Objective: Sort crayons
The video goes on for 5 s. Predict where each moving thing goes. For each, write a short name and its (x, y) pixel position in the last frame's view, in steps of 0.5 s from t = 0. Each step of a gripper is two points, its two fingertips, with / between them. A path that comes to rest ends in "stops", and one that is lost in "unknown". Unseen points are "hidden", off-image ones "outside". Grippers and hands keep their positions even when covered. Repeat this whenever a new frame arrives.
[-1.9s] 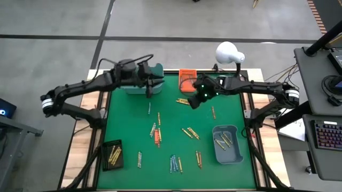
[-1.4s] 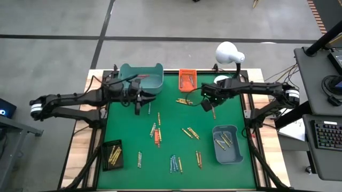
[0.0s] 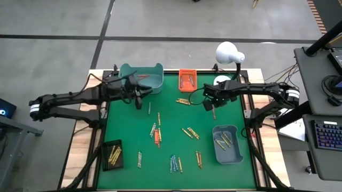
red crayon: (213, 113) (213, 113) (213, 113) (214, 113) (214, 112) (210, 108) (193, 103) (169, 95) (159, 86) (152, 79) (152, 81)
robot's left gripper: (152, 89)/(153, 91) (155, 103)/(155, 105) (156, 106)/(156, 108) (156, 102)/(156, 105) (156, 102)/(156, 105) (156, 102)/(156, 105) (155, 98)/(156, 100) (155, 94)/(156, 97) (153, 92)/(154, 95) (148, 91)/(148, 94) (148, 92)/(149, 94)
robot's right gripper: (216, 105)/(217, 105) (216, 106)/(216, 106) (213, 106)/(214, 106) (211, 111)/(215, 109) (213, 112)/(213, 112) (207, 104)/(208, 104) (190, 100)/(191, 100) (168, 94)/(168, 94) (157, 82)/(157, 82) (150, 74)/(150, 74) (151, 77)/(152, 74)

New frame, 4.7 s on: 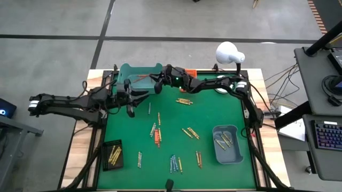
blue crayon: (149, 108) (149, 108) (149, 108) (149, 108) (149, 108) (149, 108) (150, 108) (152, 107) (154, 106) (162, 107) (164, 108)
robot's left gripper: (148, 92)/(149, 95) (148, 91)/(148, 94) (150, 98)/(150, 100) (149, 109)/(151, 111) (148, 111)/(150, 112) (149, 107)/(153, 109) (148, 109)/(152, 111) (149, 110)/(150, 110) (152, 107)/(152, 107) (161, 109)/(161, 109) (164, 110)/(164, 110)
robot's right gripper: (150, 75)/(151, 74) (151, 78)/(154, 74) (167, 88)/(169, 83) (184, 110)/(186, 104) (186, 109)/(187, 104) (186, 109)/(188, 104) (185, 109)/(187, 104) (184, 110)/(186, 105) (180, 111)/(182, 106) (167, 109)/(168, 103) (161, 109)/(161, 104)

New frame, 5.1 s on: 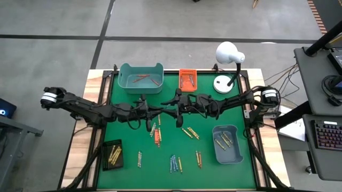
blue crayon: (164, 108) (163, 108) hidden hidden hidden hidden (189, 82) stops
robot's left gripper: (164, 110)/(164, 110) (163, 109)/(163, 111) (149, 98)/(151, 103) (147, 96)/(149, 102) (148, 97)/(150, 103) (150, 102)/(153, 106) (153, 115)/(156, 118) (152, 121)/(155, 124) (150, 123)/(153, 127) (150, 124)/(153, 128) (147, 124)/(150, 127)
robot's right gripper: (161, 109)/(161, 104) (161, 105)/(161, 105) (185, 78)/(185, 78) (186, 78)/(186, 78) (185, 79)/(187, 78) (180, 84)/(184, 80) (177, 106)/(179, 101) (176, 111)/(178, 107) stops

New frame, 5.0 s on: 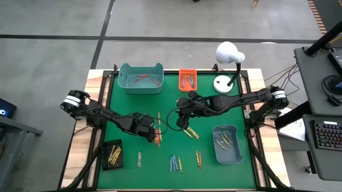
yellow-green crayon: (152, 130) (151, 130) hidden hidden (134, 134) (149, 126) (160, 119) (164, 117) hidden hidden hidden
robot's left gripper: (147, 124)/(150, 127) (147, 124)/(147, 124) (137, 135)/(137, 135) (113, 153)/(113, 153) (116, 151)/(116, 151) (155, 126)/(155, 126) (160, 118)/(160, 118) (166, 116)/(166, 116) (166, 113)/(166, 115) (161, 106)/(163, 113) (156, 103)/(159, 110)
robot's right gripper: (176, 111)/(178, 107) (177, 112)/(179, 108) (177, 113)/(179, 109) (176, 113)/(178, 108) (175, 113)/(176, 108) (164, 121)/(164, 116) (169, 119)/(168, 113) (164, 117)/(164, 111) (164, 114)/(164, 113) (183, 116)/(183, 116) (221, 135)/(222, 134)

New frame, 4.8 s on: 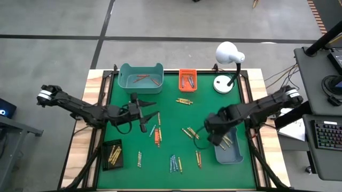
blue crayon: (152, 131) (152, 131) (152, 131) (152, 131) (152, 131) (152, 131) (152, 131) (152, 130) (150, 129) (151, 122) (153, 115)
robot's left gripper: (157, 103)/(159, 111) (157, 104)/(159, 111) (155, 108)/(157, 115) (149, 118)/(151, 124) (149, 124)/(152, 129) (150, 127)/(153, 132) (149, 129)/(152, 134) (149, 129)/(151, 133) (148, 129)/(148, 129) (151, 121)/(151, 121) (152, 114)/(152, 114)
robot's right gripper: (217, 133)/(217, 133) (221, 136)/(223, 132) (193, 125)/(194, 120) (191, 126)/(191, 121) (194, 125)/(194, 121) (192, 124)/(192, 120) (192, 125)/(192, 121) (192, 124)/(192, 121) (191, 122)/(191, 119) (188, 125)/(188, 121) (175, 118)/(176, 114)

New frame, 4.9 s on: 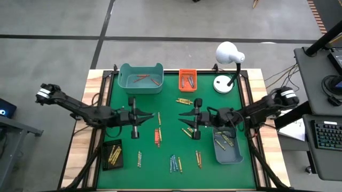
blue crayon: (153, 115) (153, 116) (154, 115) (157, 109) (162, 101) (172, 93) (182, 85) hidden hidden hidden hidden
robot's left gripper: (154, 115)/(154, 115) (151, 115)/(151, 115) (155, 114)/(155, 114) (155, 113)/(155, 114) (150, 101)/(153, 105) (150, 100)/(153, 104) (151, 101)/(153, 105) (155, 103)/(158, 106) (155, 109)/(159, 112) (158, 112)/(162, 114) (158, 114)/(162, 116)
robot's right gripper: (178, 119)/(179, 115) (162, 114)/(162, 111) (154, 119)/(154, 111) (153, 110)/(153, 110) (163, 87)/(163, 87) (188, 76)/(188, 76) (185, 77)/(187, 75) (180, 78)/(184, 75) (178, 87)/(182, 83) (180, 91)/(183, 87) (181, 91)/(183, 87)

